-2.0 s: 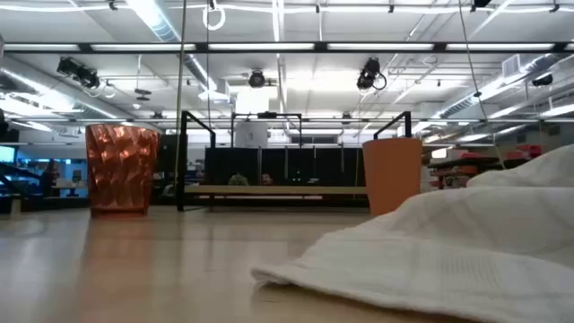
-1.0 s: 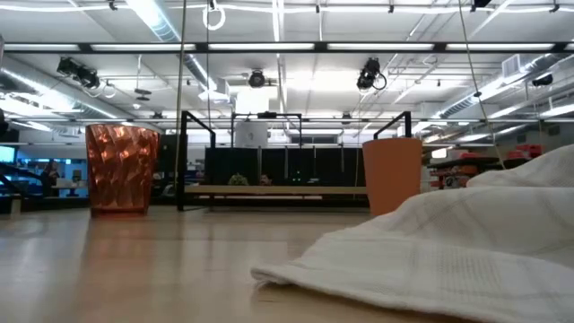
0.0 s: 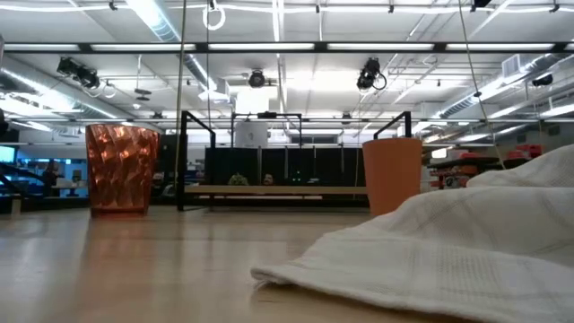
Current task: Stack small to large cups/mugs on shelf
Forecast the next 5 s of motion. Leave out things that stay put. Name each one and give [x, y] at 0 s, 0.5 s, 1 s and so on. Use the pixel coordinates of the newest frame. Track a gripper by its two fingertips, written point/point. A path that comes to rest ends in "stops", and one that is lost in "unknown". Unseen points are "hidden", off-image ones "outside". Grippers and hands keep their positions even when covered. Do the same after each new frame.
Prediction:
robot's left gripper: outside outside outside outside outside outside outside [170, 41]/[171, 28] [115, 97]/[119, 91] [97, 120]/[102, 117] [101, 126]/[106, 123]
robot's right gripper: outside outside outside outside outside outside [446, 25]/[453, 37] [446, 48]/[452, 58] stops

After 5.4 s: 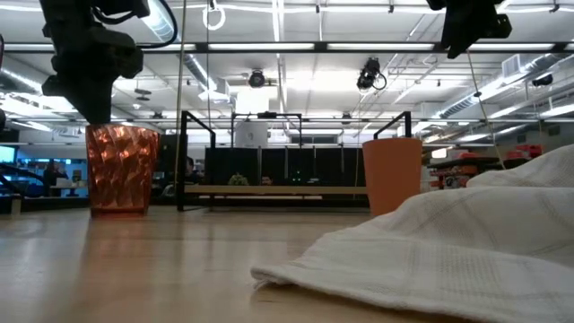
translucent orange textured cup: [121, 170] [121, 170] [154, 134] [187, 99] [239, 105] [273, 132] [285, 152] [290, 161] [292, 169] [293, 173] [293, 173]
robot's left gripper: [100, 128]/[105, 126] [100, 143]/[105, 142] [113, 152]/[114, 152] [168, 97]/[169, 97] [230, 98]/[231, 97] [263, 131]/[264, 130] [274, 148]/[274, 148] [275, 149]/[276, 148] [278, 160]/[278, 160] [279, 152]/[287, 148] [212, 94]/[220, 87]

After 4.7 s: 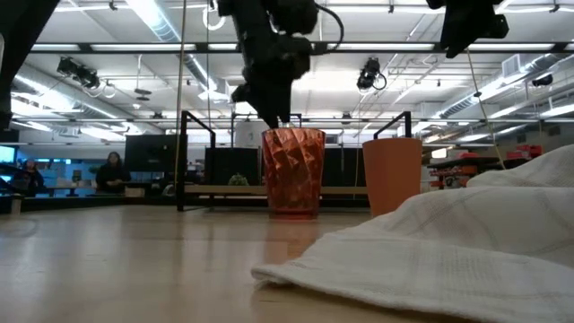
red mug with white handle: hidden hidden hidden hidden hidden hidden hidden [4, 127] [58, 43] [175, 61] [180, 122]
robot's left gripper: [274, 130]/[284, 124] [175, 63]/[180, 54] outside outside outside outside outside outside [76, 9]/[75, 6] [172, 40]/[174, 39] [184, 108]/[186, 107]

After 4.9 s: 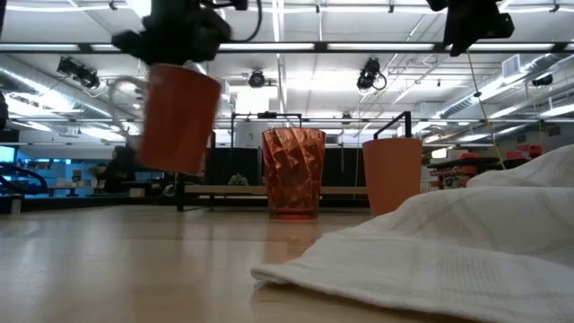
red mug with white handle: [173, 118] [210, 139] [202, 162] [201, 169] stops
robot's left gripper: [162, 97]/[164, 97] [188, 117]/[190, 117] [187, 128]/[189, 128] [179, 142]/[181, 142] [180, 142]/[184, 142] [176, 139]/[189, 139] [176, 68]/[186, 62] [143, 62]/[152, 57] [138, 60]/[144, 55] stops
robot's right gripper: [448, 48]/[455, 57] [450, 47]/[454, 57] [451, 47]/[452, 57] [450, 47]/[452, 57] [450, 47]/[452, 57] [451, 47]/[452, 57] [431, 54]/[432, 64] [388, 101]/[391, 108] [396, 138]/[398, 141] [395, 144]/[397, 147] [395, 152]/[397, 154]

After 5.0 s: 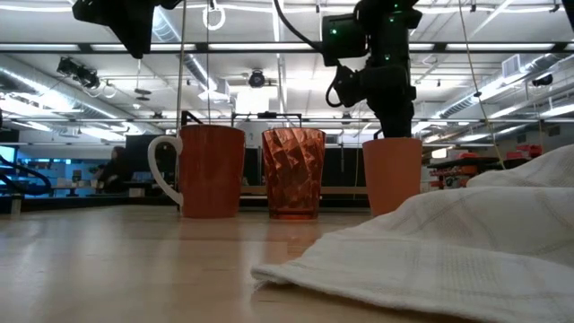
small matte orange cup: [392, 178] [385, 163] [376, 126] [368, 99] [363, 131] [357, 138] [356, 151] [356, 157] [355, 158] [352, 159] [348, 160]
robot's left gripper: [139, 60]/[145, 56] [140, 59]/[145, 56] [141, 60]/[147, 56] [142, 59]/[148, 55] [149, 57]/[154, 53] [150, 57]/[155, 53] [152, 56]/[156, 53] [153, 56]/[157, 53] stops
robot's right gripper: [395, 152]/[397, 154] [393, 154]/[393, 154] [373, 78]/[373, 78] [375, 88]/[375, 88] [363, 118]/[363, 118] [352, 122]/[352, 122] [352, 135]/[352, 135] [354, 141]/[354, 141] [353, 144]/[353, 144] [350, 145]/[350, 145] [348, 144]/[348, 145]

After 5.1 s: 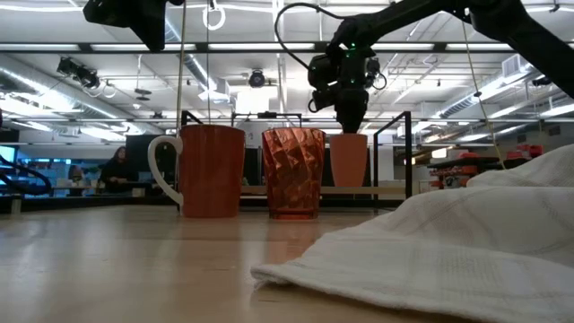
robot's left gripper: [157, 54]/[160, 52] [157, 54]/[160, 52] [157, 54]/[160, 52] [179, 48]/[181, 46] [201, 76]/[202, 74] [253, 95]/[253, 93] [276, 122]/[276, 119] [283, 135]/[283, 133] [287, 149]/[287, 148] [292, 161]/[292, 160] [289, 159]/[289, 159]
robot's right gripper: [348, 144]/[347, 145] [346, 130]/[346, 131] [333, 30]/[333, 34] outside outside outside outside/[393, 6] [429, 7]/[428, 14] [433, 29]/[432, 35] stops

